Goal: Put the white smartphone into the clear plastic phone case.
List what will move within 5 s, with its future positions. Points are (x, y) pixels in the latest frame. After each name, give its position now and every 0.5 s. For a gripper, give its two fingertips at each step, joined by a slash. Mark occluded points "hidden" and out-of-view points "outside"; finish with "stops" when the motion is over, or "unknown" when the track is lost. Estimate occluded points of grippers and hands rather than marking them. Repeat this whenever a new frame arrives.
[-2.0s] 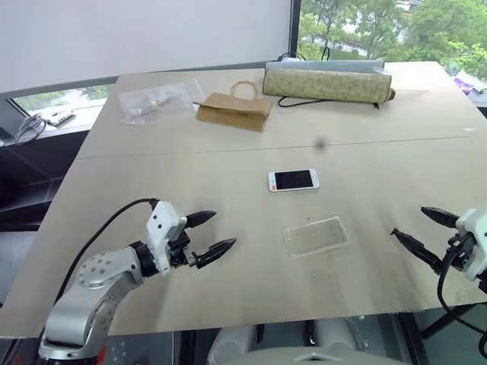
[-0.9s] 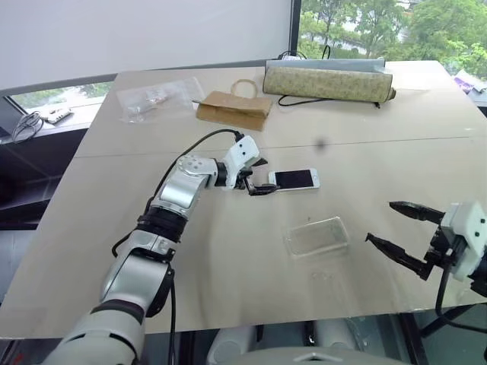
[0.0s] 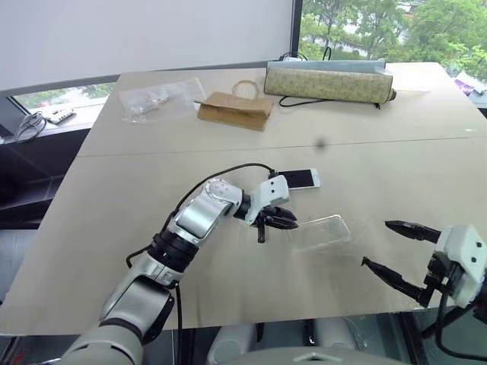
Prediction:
white smartphone: (294, 179) (294, 179) (292, 179) (292, 179) (292, 179) (292, 179) (291, 179) (290, 179) (283, 178) (273, 176) (271, 182)
clear plastic phone case: (319, 233) (316, 238) (291, 224) (272, 219) (272, 218) (273, 215) (272, 215) (270, 215) (264, 216) (258, 217) (262, 217)
left gripper: (297, 220)/(298, 226) (299, 226)/(300, 232) (272, 214)/(273, 217) (260, 205)/(260, 209) (264, 203)/(264, 206) (267, 197)/(268, 205) (236, 198)/(249, 214) (204, 200)/(231, 224) (200, 206)/(230, 227) (197, 211)/(228, 231) (194, 215)/(222, 236)
right gripper: (384, 222)/(362, 260) (384, 224)/(364, 262) (374, 221)/(355, 260) (363, 215)/(345, 253) (355, 212)/(338, 250) (347, 205)/(332, 243) (330, 184)/(319, 218) (314, 163)/(307, 193) (298, 163)/(293, 189) (288, 164)/(285, 188) (287, 169)/(288, 196)

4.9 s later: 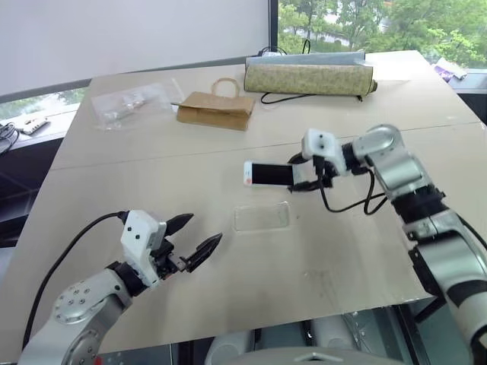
white smartphone: (272, 174) (268, 214) (269, 214) (270, 216) (272, 217) (272, 217) (272, 217) (272, 217) (270, 218) stops
left gripper: (194, 214)/(222, 233) (196, 218)/(219, 244) (199, 221)/(222, 246) (200, 219)/(224, 245) (205, 218)/(227, 244) (210, 222)/(223, 242) (224, 231)/(227, 237) (228, 233)/(229, 235) (231, 223)/(232, 225) (236, 219)/(237, 222) (226, 221)/(227, 224)
right gripper: (288, 161)/(288, 189) (284, 198)/(285, 227) (285, 198)/(285, 227) (286, 198)/(287, 229) (290, 193)/(291, 235) (292, 193)/(290, 230) (277, 198)/(272, 229) (257, 210)/(256, 220) (251, 213)/(251, 218) (249, 216)/(249, 219) (248, 218)/(248, 221)

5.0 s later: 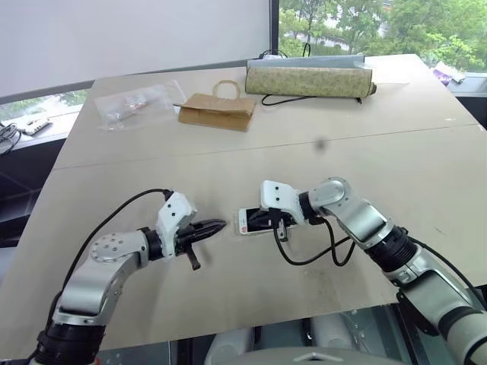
left gripper: (226, 221)/(227, 224) (234, 226)/(234, 228) (234, 226)/(235, 228) (233, 229)/(234, 231) (233, 227)/(234, 229) (234, 226)/(235, 228) (237, 225)/(238, 227) (239, 224)/(240, 227) stops
right gripper: (248, 218)/(248, 221) (249, 221)/(249, 224) (248, 222)/(248, 225) (250, 223)/(250, 226) (252, 221)/(252, 224) (256, 209)/(256, 212) (290, 207)/(290, 210) (310, 212)/(310, 215) (308, 213)/(308, 216) (305, 213)/(305, 217) (302, 213)/(302, 216)

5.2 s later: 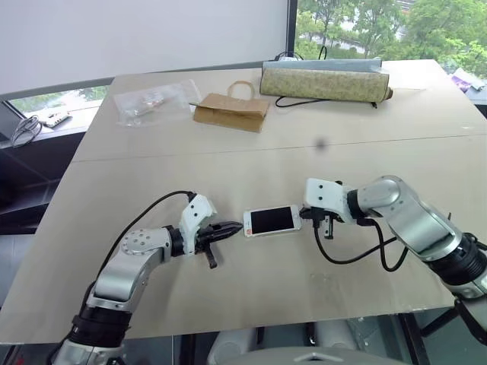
left gripper: (243, 224)/(243, 227) (241, 224)/(242, 226) (237, 224)/(238, 227) (233, 211)/(236, 215) (255, 207)/(261, 219) (257, 219)/(258, 221) stops
right gripper: (300, 212)/(300, 215) (298, 211)/(298, 214) (294, 211)/(294, 214) (309, 202)/(308, 207) (316, 203)/(311, 219) (307, 205)/(303, 218) (292, 215)/(291, 218) (287, 221)/(287, 225) (284, 225)/(284, 229) (285, 227)/(285, 230) (289, 223)/(289, 226)

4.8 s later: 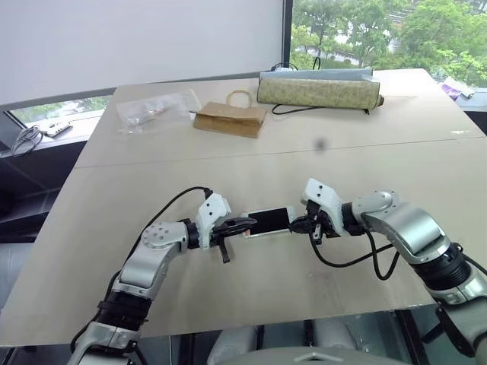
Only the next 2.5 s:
left gripper: (256, 220)/(257, 222) (257, 223)/(258, 225) (259, 230)/(260, 233) (260, 223)/(261, 226) stops
right gripper: (289, 224)/(289, 227) (290, 220)/(290, 223) (288, 227)/(288, 230) (286, 216)/(287, 219) (285, 209)/(286, 212) (286, 211)/(287, 214)

